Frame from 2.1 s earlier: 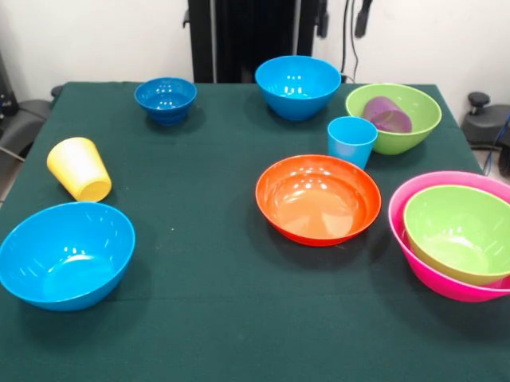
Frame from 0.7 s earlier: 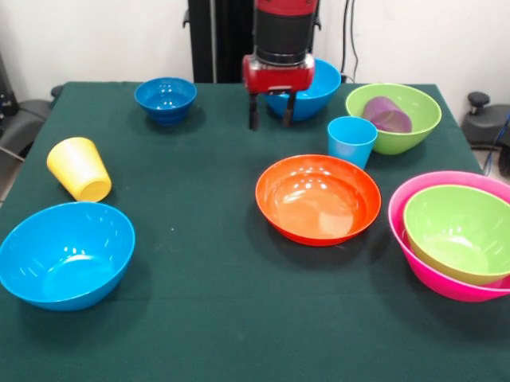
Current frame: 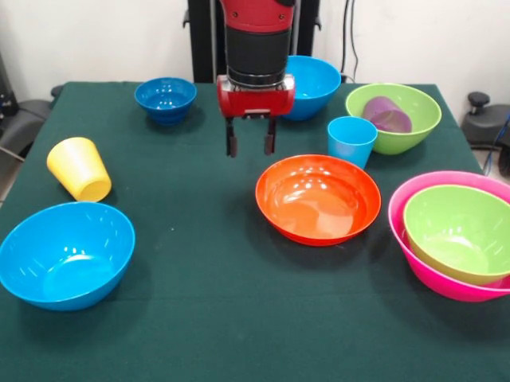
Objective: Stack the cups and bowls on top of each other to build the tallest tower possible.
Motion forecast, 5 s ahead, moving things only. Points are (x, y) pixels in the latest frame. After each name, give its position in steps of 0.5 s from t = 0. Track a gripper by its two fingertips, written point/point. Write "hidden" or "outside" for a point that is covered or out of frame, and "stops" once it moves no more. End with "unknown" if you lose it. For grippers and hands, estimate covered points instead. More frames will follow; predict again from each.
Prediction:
orange bowl: (318, 200) (318, 200) (317, 199) (316, 198) (320, 198) (329, 203) (334, 206) (336, 195) (327, 184) (314, 172) (305, 143)
gripper: (267, 152)/(240, 153) (278, 179)/(250, 181) (271, 195)/(243, 198) (268, 205)/(241, 209) (289, 219)/(262, 224) (289, 227)/(282, 228) (293, 232)/(286, 233) (295, 213)/(294, 213) (285, 185)/(285, 185) (267, 179)/(267, 179) (251, 145)/(251, 145)

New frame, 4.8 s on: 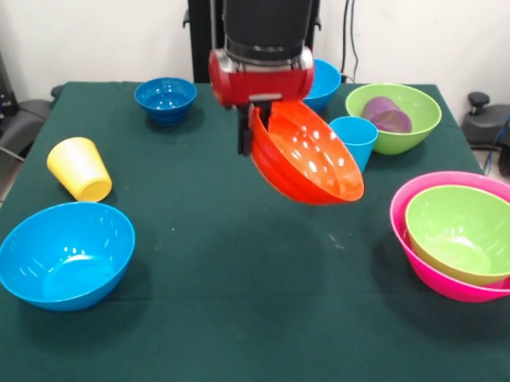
orange bowl: (304, 154) (311, 124) (347, 148) (393, 169) (444, 179) (487, 187) (494, 203) (468, 213) (461, 216) stops
gripper: (256, 156)/(256, 156) (247, 121)/(247, 121) (283, 152)/(283, 152) (337, 185)/(337, 185) (386, 189)/(386, 189) (435, 195)/(435, 195) (443, 216)/(443, 216) (427, 221)/(411, 227) (436, 216)/(405, 227) (459, 199)/(424, 210) (497, 196)/(497, 196)

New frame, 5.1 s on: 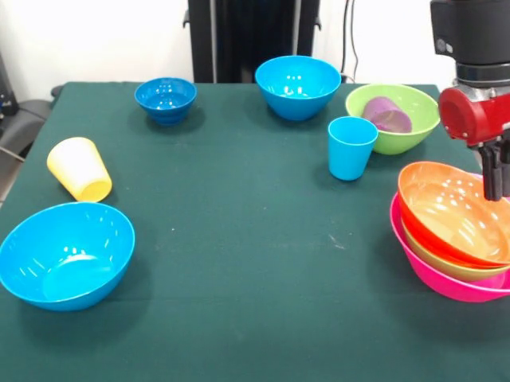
orange bowl: (461, 216) (461, 216) (461, 216) (461, 220) (469, 226) (468, 226) (449, 225) (408, 226) (368, 228) (331, 229) (289, 228)
green bowl: (461, 233) (461, 233) (461, 233) (461, 234) (463, 238) (461, 238) (443, 238) (400, 239) (362, 241) (327, 243) (286, 243)
large pink bowl: (472, 236) (472, 236) (472, 236) (472, 236) (474, 240) (473, 240) (457, 240) (417, 242) (378, 244) (342, 244) (301, 243)
gripper: (508, 196)/(508, 196) (482, 211)/(482, 211) (453, 217)/(453, 217) (444, 226)/(444, 226) (456, 238)/(456, 238) (455, 239)/(455, 239) (432, 238)/(432, 238) (389, 240)/(389, 240) (352, 242)/(352, 242) (315, 244)/(315, 244) (269, 242)/(269, 242)

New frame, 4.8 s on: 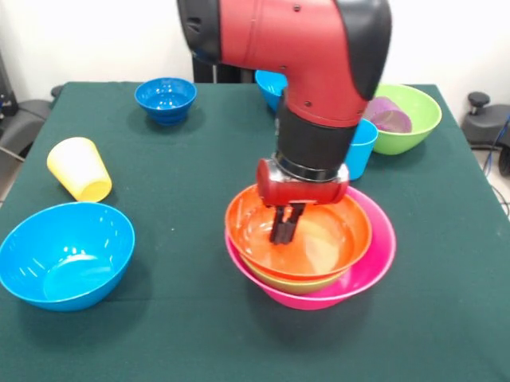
orange bowl: (298, 230) (280, 226) stops
green bowl: (295, 244) (278, 242) stops
large pink bowl: (310, 244) (292, 241) stops
gripper: (287, 244)/(287, 244) (264, 236)/(264, 236) (284, 211)/(284, 211) (321, 192)/(321, 192) (351, 170)/(351, 170) (365, 161)/(365, 161) (378, 137)/(378, 138) (383, 114)/(356, 122) (340, 118)/(315, 126) (338, 124)/(315, 133) (340, 131)/(318, 140)

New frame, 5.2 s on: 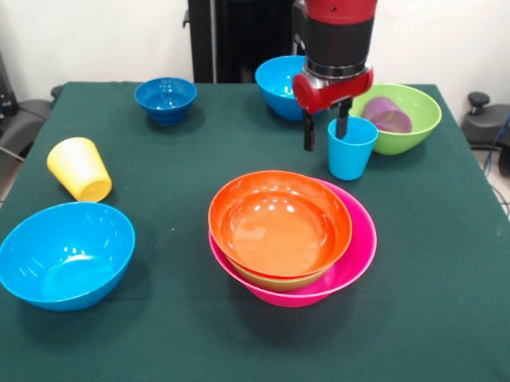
gripper: (341, 139)/(319, 148) (340, 156)/(318, 166) (339, 160)/(317, 170) (337, 158)/(315, 168) (336, 155)/(313, 163) (346, 153)/(323, 162) (361, 144)/(339, 154) (357, 128)/(335, 138) (357, 130)/(336, 139) (364, 131)/(344, 141) (360, 136)/(340, 146)

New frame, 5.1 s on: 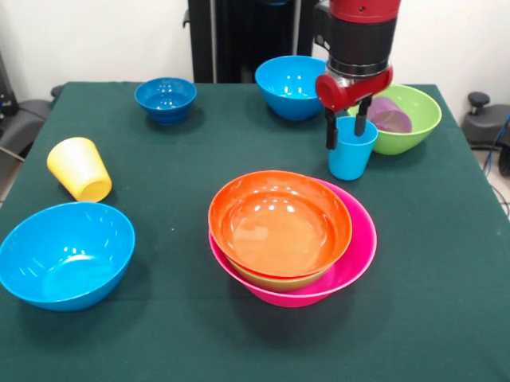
blue cup: (351, 147) (351, 147) (351, 148) (349, 143) (336, 133) (326, 112) (332, 117) (334, 138) (320, 142) (304, 162) (301, 173)
gripper: (360, 136)/(340, 146) (354, 140)/(334, 150) (354, 149)/(336, 159) (335, 161)/(335, 162) (324, 153)/(324, 153) (305, 126)/(305, 126) (316, 139)/(316, 139) (324, 163)/(324, 163) (305, 164)/(305, 164) (284, 181)/(284, 181) (281, 193)/(281, 193)

